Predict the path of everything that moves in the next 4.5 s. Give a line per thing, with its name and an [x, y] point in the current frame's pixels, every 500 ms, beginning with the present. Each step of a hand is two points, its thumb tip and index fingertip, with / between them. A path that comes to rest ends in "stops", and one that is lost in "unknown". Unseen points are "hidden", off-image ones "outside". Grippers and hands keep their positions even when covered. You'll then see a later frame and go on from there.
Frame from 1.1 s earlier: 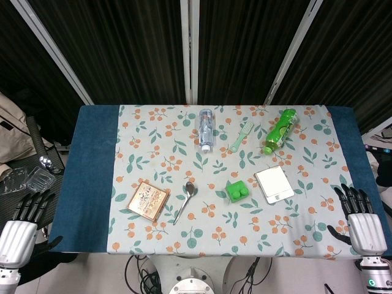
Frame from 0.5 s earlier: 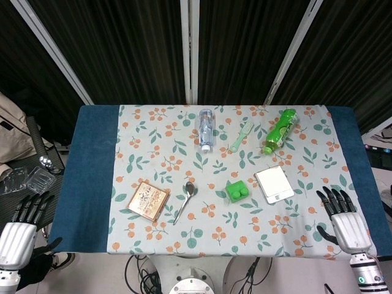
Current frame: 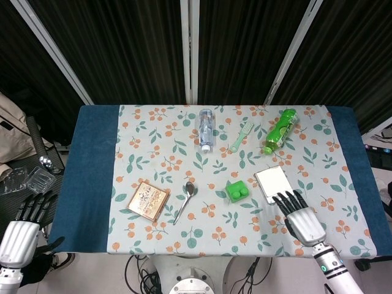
green toy building block: [237, 192] [237, 192] [237, 192] [237, 192] [237, 192] [237, 192] hidden hidden [260, 174] [270, 176]
left robot hand: [64, 238]/[57, 195] [62, 238]/[54, 196] [62, 238]/[55, 196] [62, 237]/[55, 195] [61, 238]/[53, 195] [60, 238]/[51, 195] [57, 239]/[47, 196] [55, 239]/[45, 197] [56, 239]/[45, 197] [58, 240]/[49, 198]
right robot hand: [286, 220]/[273, 197] [276, 218]/[262, 197] [276, 218]/[263, 196] [277, 218]/[264, 197] [276, 216]/[262, 195] [265, 209]/[251, 188] [237, 197]/[225, 178] [231, 196]/[222, 180] [249, 186]/[242, 168] [265, 184]/[259, 165]

